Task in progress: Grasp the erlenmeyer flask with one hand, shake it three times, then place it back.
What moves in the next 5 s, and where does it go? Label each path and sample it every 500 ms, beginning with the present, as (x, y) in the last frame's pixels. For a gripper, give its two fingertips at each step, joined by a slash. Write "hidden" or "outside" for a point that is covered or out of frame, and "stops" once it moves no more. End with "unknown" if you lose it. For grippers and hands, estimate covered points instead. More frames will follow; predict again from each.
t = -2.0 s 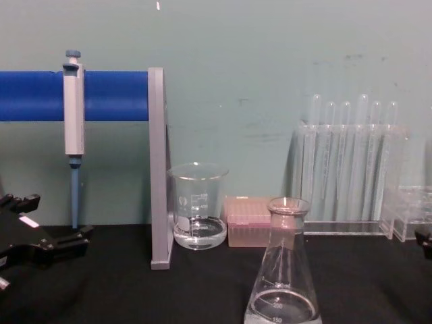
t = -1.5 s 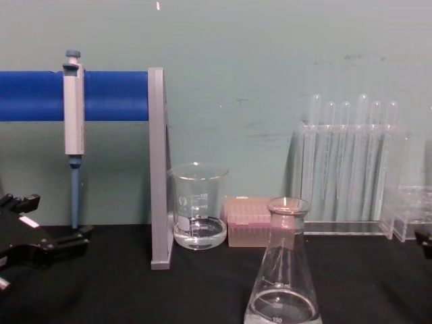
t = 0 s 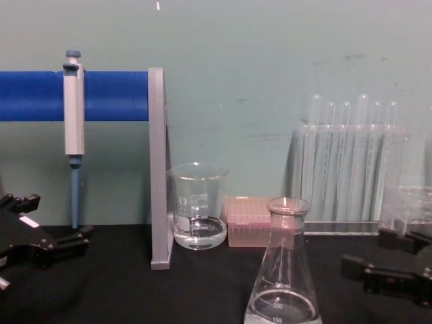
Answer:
glass erlenmeyer flask: (284, 279) (284, 279) (284, 279) (284, 279) (284, 279) (284, 279) (284, 279) (284, 279) (285, 279) (285, 278) (284, 265)
robot's right gripper: (345, 262)/(380, 234) (305, 258)/(337, 230) (284, 244)/(316, 219) (270, 235)/(302, 212) (262, 238)/(293, 214) (262, 238)/(293, 213) (262, 237)/(294, 213) (262, 237)/(294, 213) (267, 232)/(288, 217) (271, 230)/(285, 219) (271, 222)/(285, 213)

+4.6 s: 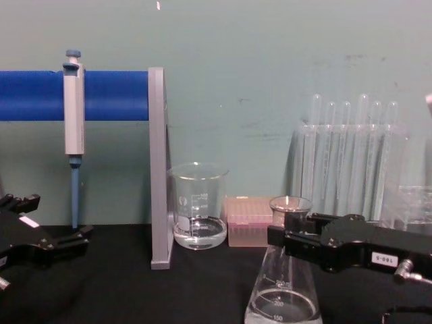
glass erlenmeyer flask: (286, 278) (283, 262) (313, 202) (343, 190) (343, 192) (290, 194) (247, 201) (277, 189) (357, 173) (389, 171) (322, 180)
robot's right gripper: (271, 230)/(285, 219) (272, 211)/(288, 203) (306, 149)/(328, 144) (343, 138)/(368, 135) (344, 141)/(370, 137) (277, 139)/(301, 131) (224, 148)/(247, 137) (252, 139)/(274, 129) (366, 119)/(391, 113) (398, 120)/(424, 115) (307, 130)/(329, 123)

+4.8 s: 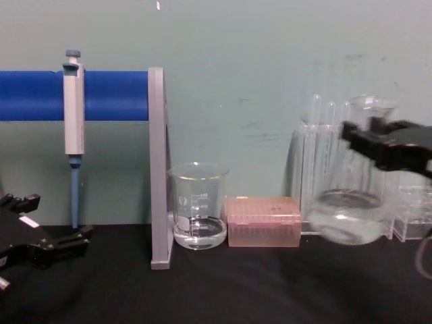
glass erlenmeyer flask: (355, 176) (273, 186) (304, 182) (318, 183) (307, 190) (296, 198) (277, 204) (273, 210) (274, 237) (275, 253) (276, 270)
robot's right gripper: (345, 127)/(368, 122) (261, 134)/(283, 126) (264, 133)/(285, 125) (349, 130)/(372, 125) (379, 133)/(402, 128) (311, 142)/(333, 136) (266, 150)/(287, 143) (261, 157)/(281, 149) (261, 183)/(280, 174) (265, 209)/(283, 199) (261, 225)/(278, 213)

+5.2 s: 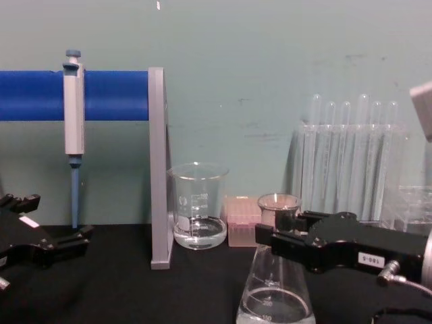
robot's right gripper: (260, 228)/(277, 216) (262, 233)/(278, 222) (261, 236)/(278, 225) (261, 237)/(278, 226) (261, 237)/(278, 226) (254, 245)/(282, 226) (251, 246)/(288, 221) (251, 245)/(288, 220) (270, 259)/(305, 232) (335, 281)/(369, 257) (370, 220)/(418, 204)

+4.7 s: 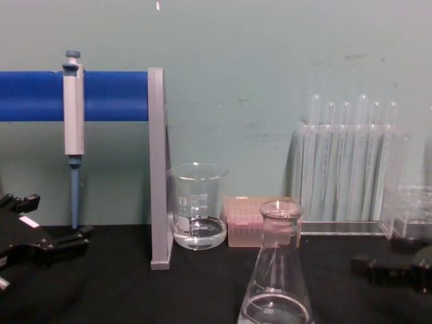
robot's right gripper: (355, 262)/(394, 241) (375, 206)/(426, 192) (369, 233)/(420, 221) (371, 237)/(421, 226) stops

